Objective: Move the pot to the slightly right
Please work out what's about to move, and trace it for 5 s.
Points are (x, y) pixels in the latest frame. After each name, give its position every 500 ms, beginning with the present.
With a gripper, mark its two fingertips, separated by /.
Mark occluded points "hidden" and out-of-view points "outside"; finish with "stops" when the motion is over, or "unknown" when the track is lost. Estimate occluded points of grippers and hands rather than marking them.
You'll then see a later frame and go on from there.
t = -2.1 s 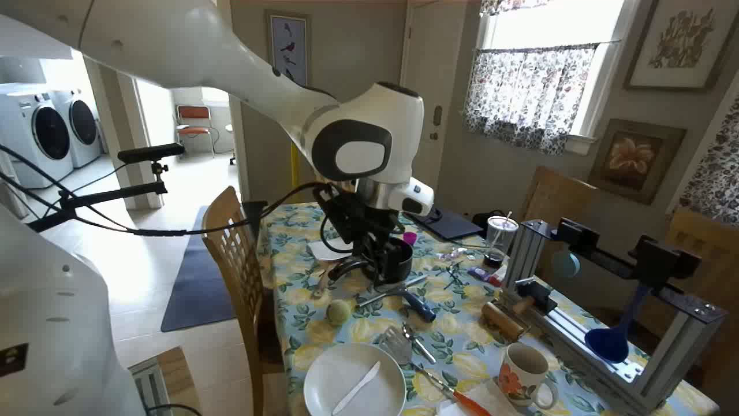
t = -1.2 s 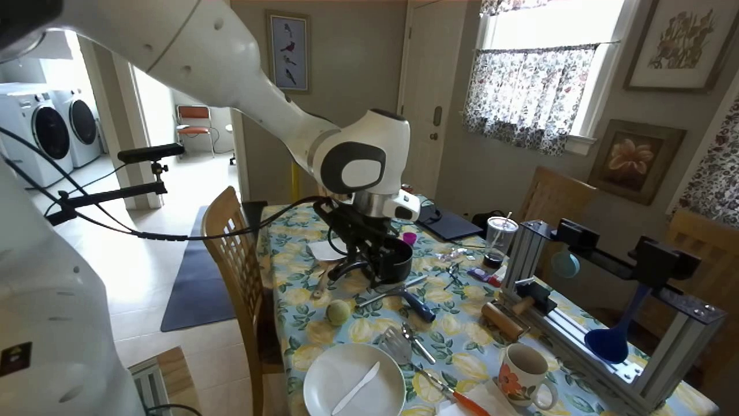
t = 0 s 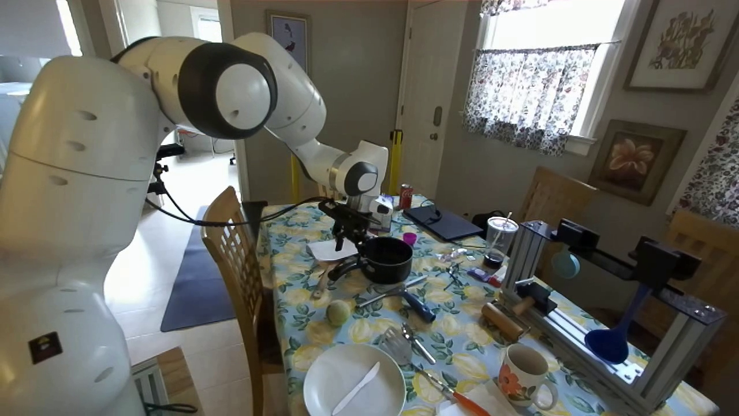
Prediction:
black saucepan: (382, 260) (382, 260) (382, 260) (382, 260) (382, 260) (378, 257) (378, 252) (380, 250) (385, 250) (393, 249) (402, 247)
gripper: (360, 265)/(341, 252) (361, 265)/(342, 251) (367, 267)/(348, 253) (367, 271)/(348, 257) (360, 273)/(348, 264) (356, 265)/(350, 261) (358, 255)/(353, 251) (365, 239)/(360, 236) (369, 239)/(363, 235) (380, 233)/(374, 230) (385, 234)/(379, 232)

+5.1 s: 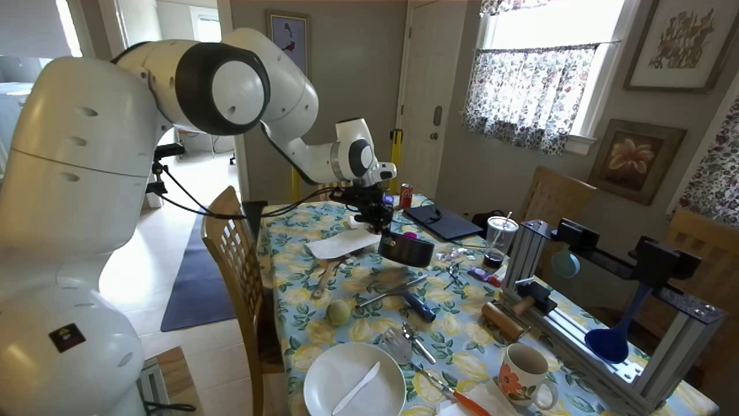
black saucepan: (403, 247) (409, 242) (425, 247) (433, 258) (436, 267) (436, 278) (438, 279) (440, 281) (436, 281) (431, 277) (429, 274)
gripper: (385, 233)/(379, 232) (388, 230)/(382, 228) (398, 235)/(393, 233) (402, 250)/(398, 246) (411, 259)/(405, 254) (412, 271)/(406, 267) (419, 271)/(412, 267) (417, 277)/(411, 273) (411, 290)/(405, 286) (405, 283)/(399, 280) (402, 278)/(395, 275)

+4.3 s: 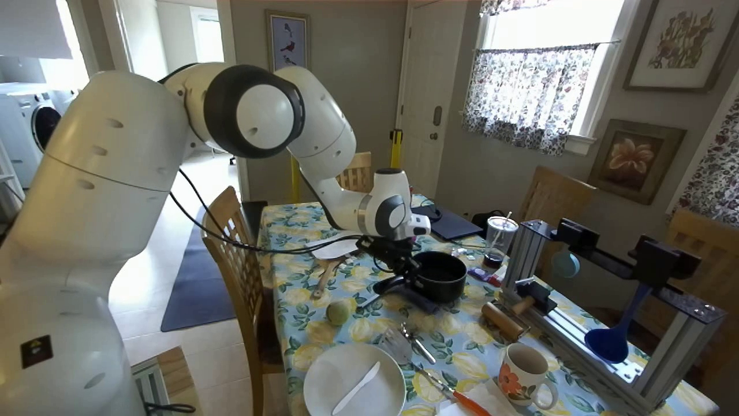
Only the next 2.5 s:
gripper: (408, 286)/(401, 282) (401, 279)/(395, 276) (402, 279)/(396, 275) (405, 281)/(397, 276) (384, 228)/(366, 220) (371, 204)/(359, 193)

